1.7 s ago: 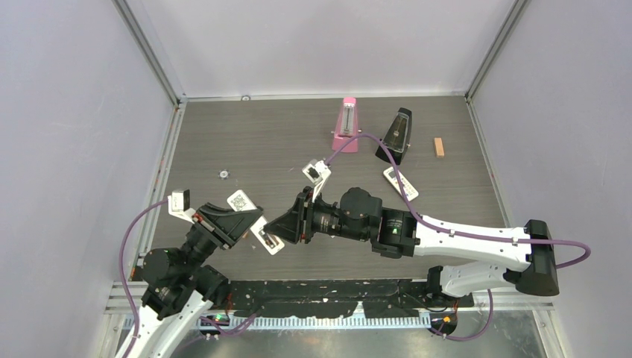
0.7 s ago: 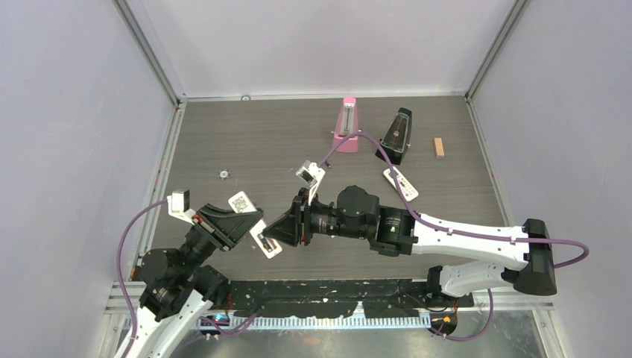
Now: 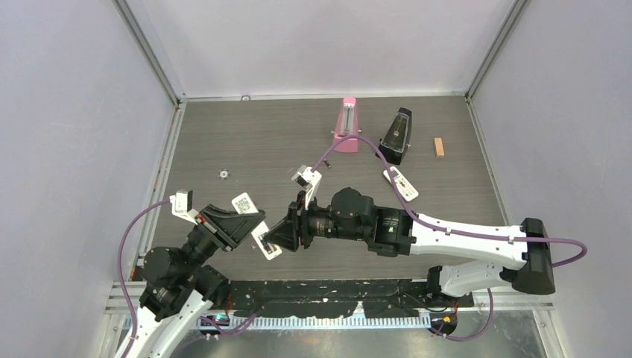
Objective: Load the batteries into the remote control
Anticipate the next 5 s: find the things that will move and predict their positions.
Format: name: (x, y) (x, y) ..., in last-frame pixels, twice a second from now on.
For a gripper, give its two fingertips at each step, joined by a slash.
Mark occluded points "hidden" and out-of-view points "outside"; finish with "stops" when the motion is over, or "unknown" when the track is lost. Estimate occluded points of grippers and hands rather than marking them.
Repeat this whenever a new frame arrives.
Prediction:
white remote with battery compartment: (257, 226) (254, 225) (253, 225) (254, 225) (250, 224) (239, 222) (214, 219) (208, 223) (206, 225) (206, 226) (218, 226)
black battery: (268, 244) (265, 242) (264, 240) (264, 240) (260, 240) (249, 238) (224, 233) (219, 237) (217, 239) (218, 240) (229, 241)
robot's left gripper: (262, 210)/(261, 212) (260, 209)/(260, 211) (259, 208)/(259, 210) (260, 209)/(260, 210) (260, 209)/(260, 210) (239, 208)/(242, 207) (213, 207)/(218, 205) (206, 211)/(212, 210) (206, 213)/(212, 212) (206, 213)/(212, 213) (213, 215)/(218, 214)
robot's right gripper: (265, 239)/(271, 231) (269, 241)/(281, 228) (268, 251)/(279, 235) (268, 250)/(272, 245) (264, 253)/(276, 237) (282, 224)/(299, 214) (256, 216)/(272, 210) (250, 212)/(267, 203) (258, 212)/(273, 206) (263, 213)/(272, 209) (276, 215)/(278, 215)

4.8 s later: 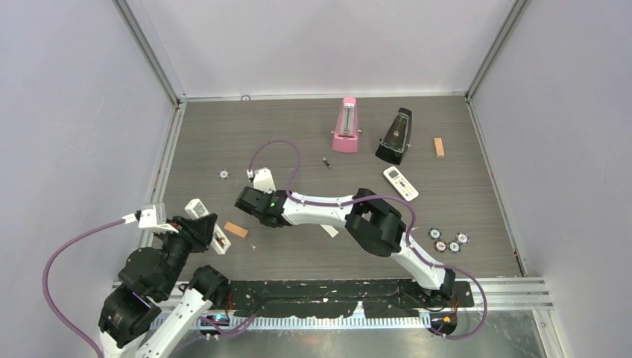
white remote with battery compartment: (207, 226) (229, 226) (250, 226) (269, 224) (278, 224) stops
black battery: (219, 240) (238, 242) (257, 243) (275, 241) (282, 240) stops
robot's left gripper: (207, 214)/(213, 213) (234, 216)/(239, 217) (262, 218)/(266, 222) (275, 211)/(277, 212) (282, 211)/(284, 210) stops
robot's right gripper: (269, 213)/(272, 212) (297, 222)/(299, 221) (304, 222)/(306, 220) (292, 230)/(294, 228) (293, 232)/(294, 231) (289, 237)/(291, 236) (291, 233)/(293, 232) (289, 234)/(291, 233) (285, 235)/(293, 231) (285, 233)/(299, 226) (292, 241)/(311, 231)

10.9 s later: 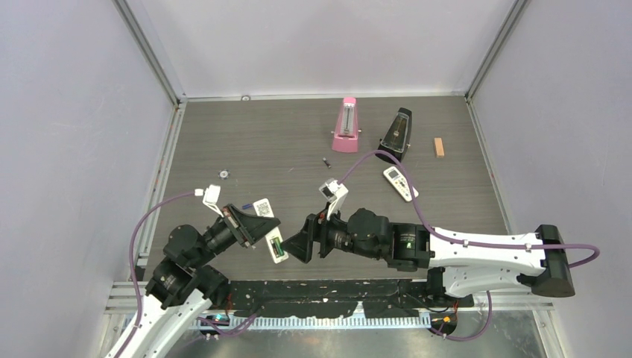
white remote with battery compartment: (271, 230) (268, 232) (255, 225) (257, 227) (271, 236) (271, 247) (270, 242) (269, 239) (258, 231) stops
black battery: (275, 248) (275, 250) hidden hidden hidden hidden hidden hidden (276, 235) stops
green battery: (279, 247) (278, 249) hidden hidden hidden (288, 252) (287, 248) hidden (277, 232) stops
robot's left gripper: (276, 218)/(278, 218) (277, 219)/(279, 220) (261, 215)/(263, 214) (256, 216)/(262, 213) (259, 224)/(269, 224) (276, 233)/(281, 234) (282, 237)/(284, 237) (283, 236)/(285, 236) (258, 226)/(262, 224) stops
robot's right gripper: (281, 245)/(297, 233) (273, 259)/(287, 242) (257, 254)/(276, 238) (260, 248)/(272, 238) (287, 257)/(295, 244) (292, 265)/(297, 251) (294, 259)/(299, 245) (293, 259)/(302, 239) (321, 230)/(340, 215) (330, 235)/(345, 223) (328, 237)/(339, 227)

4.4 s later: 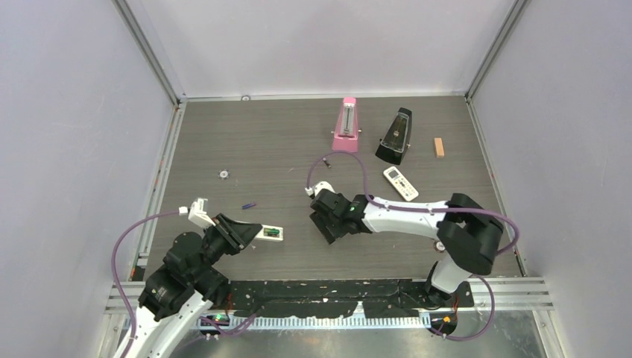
white remote with battery compartment: (254, 230) (256, 232) (258, 232) (260, 232) (271, 234) (275, 234) stops
black battery: (271, 234) (273, 235) (274, 237) (276, 237) (287, 242) (290, 242) hidden hidden hidden hidden hidden
green battery: (272, 231) (274, 232) (275, 234) (277, 234) (288, 239) (291, 239) hidden hidden hidden hidden hidden
white battery cover: hidden hidden (329, 228) hidden (315, 236) (307, 241) (295, 245) (292, 246) (292, 247) (292, 247) hidden
robot's left gripper: (256, 226)/(259, 224) (258, 227)/(262, 225) (260, 228)/(264, 226) (262, 227)/(266, 226) (275, 229)/(279, 229) (280, 230)/(284, 231) stops
robot's right gripper: (330, 234)/(346, 222) (327, 237)/(339, 227) (331, 234)/(338, 228) (335, 235)/(340, 230) (324, 243)/(328, 236) (318, 250)/(321, 242) (306, 252)/(309, 244) (303, 252)/(306, 244) stops

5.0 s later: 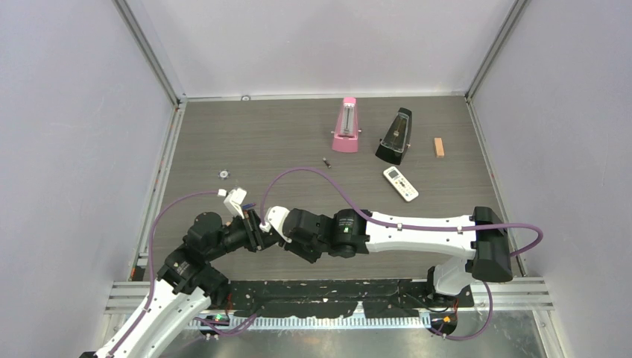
robot's left gripper: (282, 233)/(286, 233) (285, 234)/(288, 234) (285, 234)/(288, 233) (284, 230)/(286, 229) (285, 227)/(286, 226) (285, 226)/(286, 224) (286, 224)/(286, 221) (286, 224)/(285, 221) (285, 223)/(284, 221) (282, 220)/(282, 217) (281, 218)/(281, 215)
robot's right gripper: (300, 251)/(303, 243) (301, 253)/(306, 242) (301, 253)/(309, 237) (293, 252)/(306, 226) (300, 238)/(323, 228) (299, 235)/(312, 234) (301, 234)/(309, 234) (304, 233)/(310, 234) (306, 234)/(311, 235) (306, 234)/(309, 234) (299, 234)/(305, 234)

